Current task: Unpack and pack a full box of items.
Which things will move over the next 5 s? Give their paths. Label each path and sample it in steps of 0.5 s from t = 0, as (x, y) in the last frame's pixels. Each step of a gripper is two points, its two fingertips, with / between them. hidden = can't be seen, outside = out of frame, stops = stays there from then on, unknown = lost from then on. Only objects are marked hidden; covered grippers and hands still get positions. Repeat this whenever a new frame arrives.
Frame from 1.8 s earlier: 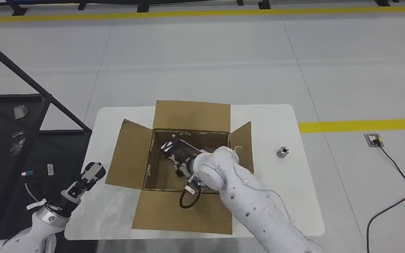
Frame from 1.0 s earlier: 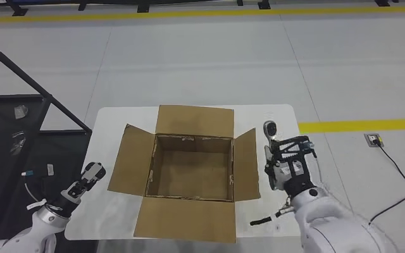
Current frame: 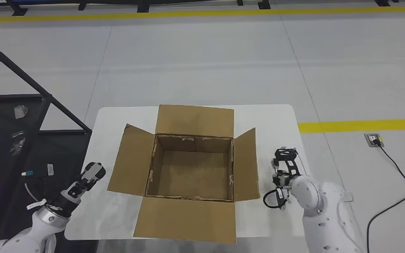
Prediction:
cardboard box: (190, 168) (190, 168) (190, 168) (190, 168) (190, 168) (190, 168) (190, 168) (190, 167) (184, 165) (176, 163) (175, 163)
robot's left gripper: (99, 166)/(98, 166) (99, 166)/(98, 166) (99, 166)/(98, 166) (99, 166)/(98, 166) (100, 165)/(99, 165) (101, 163)/(101, 163) (112, 173)/(117, 170) (119, 167)/(119, 167) (110, 165)/(110, 165) (102, 163)/(102, 163) (91, 164)/(91, 156)
robot's right gripper: (275, 176)/(276, 176) (272, 175)/(276, 175) (268, 163)/(301, 164) (244, 176)/(270, 159) (234, 177)/(257, 158) (234, 181)/(257, 158) (236, 180)/(259, 157) (237, 180)/(259, 157) (241, 182)/(263, 159) (249, 185)/(272, 162) (258, 180)/(290, 168)

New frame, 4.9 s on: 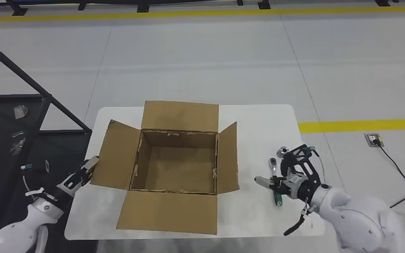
green-handled ratchet wrench: (275, 182) (275, 182) (275, 182) (275, 182) (276, 182) (276, 176) (277, 138) hidden hidden hidden (185, 173)
robot's left gripper: (95, 164)/(97, 157) (85, 163)/(73, 155) stops
robot's right gripper: (254, 182)/(283, 164) (266, 173)/(300, 172) (262, 178)/(288, 177) (267, 176)/(283, 176) (266, 176)/(279, 177) (274, 172)/(274, 172) (272, 132)/(273, 132) (176, 132)/(176, 131) (164, 137)/(165, 136) (166, 149)/(166, 148) (178, 170)/(179, 169)

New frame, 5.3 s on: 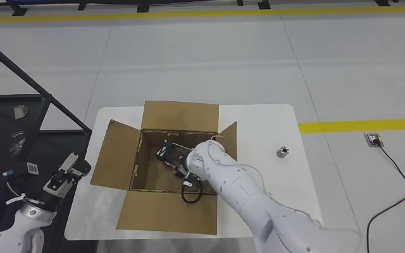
metal socket: (283, 152) (283, 152) (283, 152) (283, 152) (283, 152) (283, 152) (283, 146) (283, 137) (247, 134) (186, 135) (180, 147)
robot's right gripper: (173, 176)/(182, 163) (159, 172)/(176, 142) (153, 160)/(168, 126) (203, 149)/(237, 121) (265, 146)/(302, 146) (270, 147)/(303, 150) (270, 149)/(295, 152) (281, 143)/(287, 144) (262, 113)/(270, 112) (180, 132)/(185, 126) (174, 160)/(177, 155)

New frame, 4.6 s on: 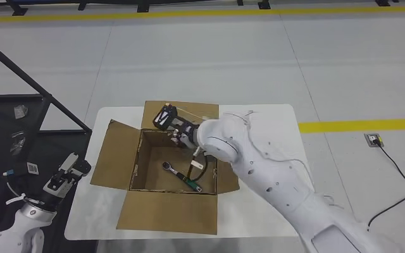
metal socket: (174, 135) (181, 150) (188, 164) stops
robot's left gripper: (85, 163)/(73, 155) (85, 163)/(73, 155) (85, 163)/(73, 155) (84, 165)/(78, 156) (106, 178)/(107, 176) (116, 179)/(116, 180) (123, 177)/(124, 180) (131, 176)/(134, 180) (145, 175)/(149, 176) (153, 174)/(160, 173) (150, 172)/(156, 169)
robot's right gripper: (174, 138)/(179, 132) (178, 164)/(182, 158) (186, 171)/(192, 164) (170, 169)/(188, 148) (152, 158)/(169, 132) (149, 159)/(167, 128) (152, 161)/(165, 122) (185, 174)/(217, 130) (204, 170)/(237, 129) (244, 150)/(251, 139) (201, 161)/(205, 145)

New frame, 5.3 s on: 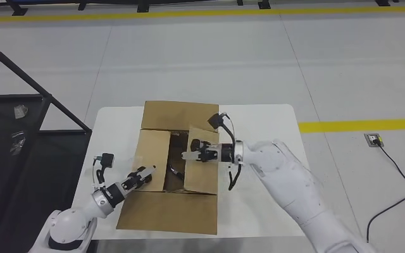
robot's left gripper: (148, 172)/(154, 167) (148, 172)/(154, 166) (109, 178)/(101, 170) (118, 217)/(112, 213) (124, 210)/(104, 203) (133, 186)/(113, 173) (137, 174)/(127, 162) (140, 168)/(135, 158) (142, 165)/(140, 154) (132, 157)/(125, 146) (102, 151)/(82, 136)
robot's right gripper: (183, 157)/(192, 146) (175, 162)/(189, 152) (174, 151)/(187, 136) (181, 132)/(198, 122) (212, 110)/(231, 113) (209, 113)/(221, 120) (213, 117)/(212, 117) (202, 139)/(202, 140) (198, 144)/(199, 148) (199, 146)/(202, 156) (199, 146)/(202, 157)

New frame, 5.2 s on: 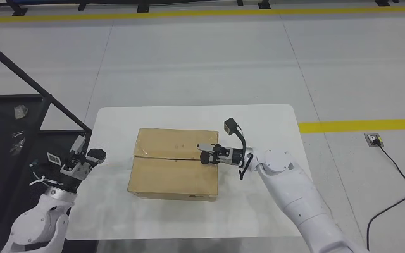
clear tape strip: hidden (105, 172) (103, 168) (94, 159) (64, 146) (74, 140) (113, 132) (155, 153) (165, 161) stops
robot's left gripper: (101, 152)/(80, 136) (126, 182)/(112, 166) (127, 170)/(111, 150) (112, 154)/(88, 140) (97, 144)/(70, 136) (111, 140)/(86, 134) (136, 138)/(124, 131) (160, 141)/(161, 136) (165, 142)/(166, 138) (103, 141)/(79, 135) (120, 160)/(110, 148)
robot's right gripper: (199, 146)/(202, 157) (199, 146)/(202, 157) (199, 146)/(202, 157) (199, 146)/(202, 157) (198, 148)/(201, 157) (206, 150)/(205, 157) (229, 161)/(216, 160) (240, 166)/(225, 164) (241, 169)/(225, 167) (211, 167)/(203, 168) (193, 149)/(197, 157)

